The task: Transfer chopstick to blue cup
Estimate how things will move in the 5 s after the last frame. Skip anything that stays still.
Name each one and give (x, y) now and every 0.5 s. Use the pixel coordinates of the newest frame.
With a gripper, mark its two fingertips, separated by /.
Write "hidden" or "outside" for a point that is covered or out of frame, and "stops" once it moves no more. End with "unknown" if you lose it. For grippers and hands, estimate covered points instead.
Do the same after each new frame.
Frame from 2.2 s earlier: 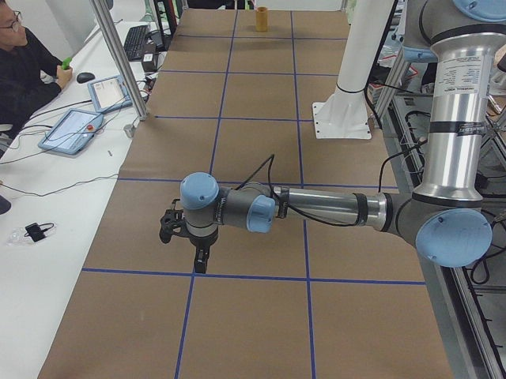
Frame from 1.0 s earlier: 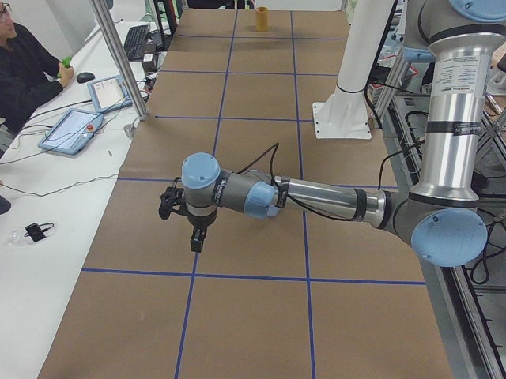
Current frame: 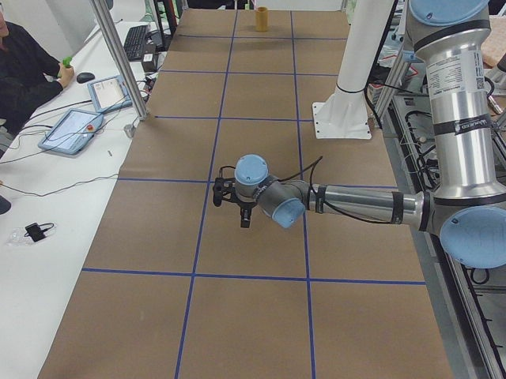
blue cup: hidden (272, 204) hidden hidden hidden hidden hidden (224, 106) (228, 107) (232, 109) (236, 110)
robot's left gripper: (243, 223)/(244, 199) (257, 217)/(258, 195) (264, 218)/(266, 196) (268, 218)/(269, 197) (269, 206)/(269, 204) (262, 181)/(262, 180) (230, 130)/(230, 129) (225, 106)/(225, 105) (231, 109)/(231, 108) (235, 110)/(235, 109) (234, 109)/(233, 98)

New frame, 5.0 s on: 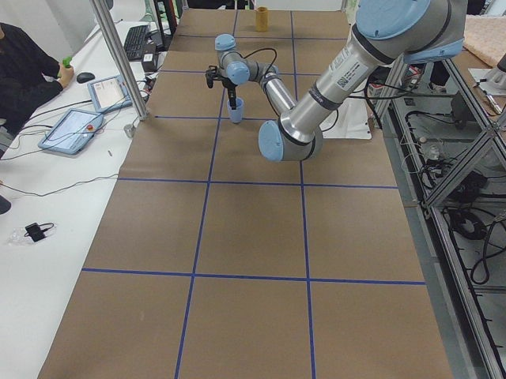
robot's left gripper: (234, 110)/(234, 99) (226, 103)/(225, 89) (225, 103)/(224, 88) (225, 106)/(224, 91) (226, 109)/(225, 94) stops
robot's right gripper: (246, 5)/(248, 0) outside outside (255, 2)/outside (253, 3)/outside (253, 7)/(249, 1) (253, 8)/(251, 5) stops

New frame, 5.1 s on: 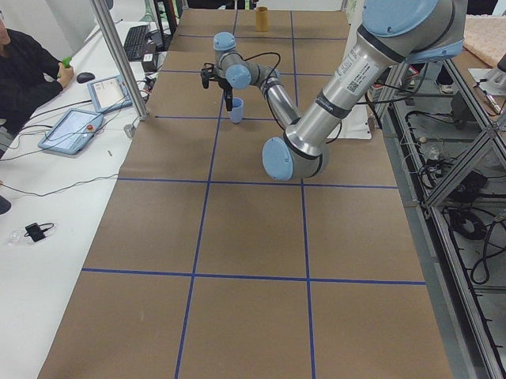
pink chopstick: hidden hidden hidden hidden hidden hidden (212, 7) (208, 20) (212, 44) (215, 69) (219, 80)
robot's left gripper: (229, 111)/(228, 96) (229, 110)/(228, 95) (230, 111)/(228, 96) (230, 112)/(229, 96) (230, 112)/(229, 97) (228, 112)/(227, 96) (214, 123)/(215, 107) (205, 134)/(208, 118) (201, 144)/(204, 127) (194, 158)/(199, 141) (190, 165)/(195, 147)
robot's right gripper: (253, 6)/(253, 6) outside outside outside outside outside outside (198, 11)/(198, 10) (205, 36)/(205, 36) (207, 59)/(207, 59) (210, 69)/(210, 68)

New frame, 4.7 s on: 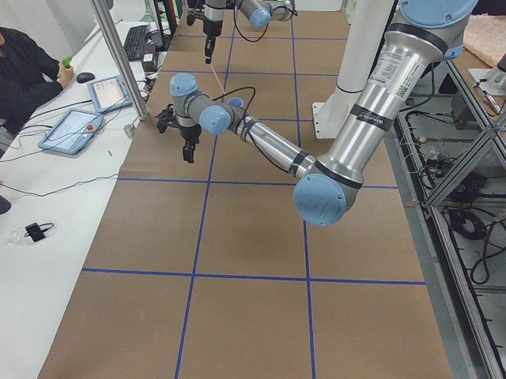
pink chopstick: (217, 77) (220, 82) (223, 87) (224, 92) (225, 97) stops
robot's left gripper: (192, 162)/(197, 144) (189, 166)/(194, 148) (189, 167)/(194, 149) (189, 168)/(194, 150) (189, 170)/(194, 152) (188, 168)/(193, 149) (177, 179)/(186, 159) (175, 229)/(187, 206) (183, 270)/(196, 243) (195, 287)/(205, 258) (189, 286)/(198, 257)
robot's right gripper: (208, 64)/(208, 63) (211, 70)/(211, 69) (216, 77)/(217, 76) (223, 84)/(223, 83) (225, 87)/(225, 84) (219, 68)/(221, 60) (222, 29)/(223, 22) (237, 8)/(235, 2) outside (254, 5)/outside (255, 6)/outside

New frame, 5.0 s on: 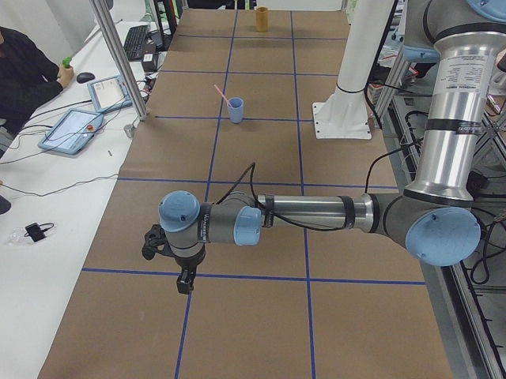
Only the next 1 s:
robot's left gripper: (190, 287)/(199, 257) (188, 276)/(196, 248) (188, 275)/(196, 246)

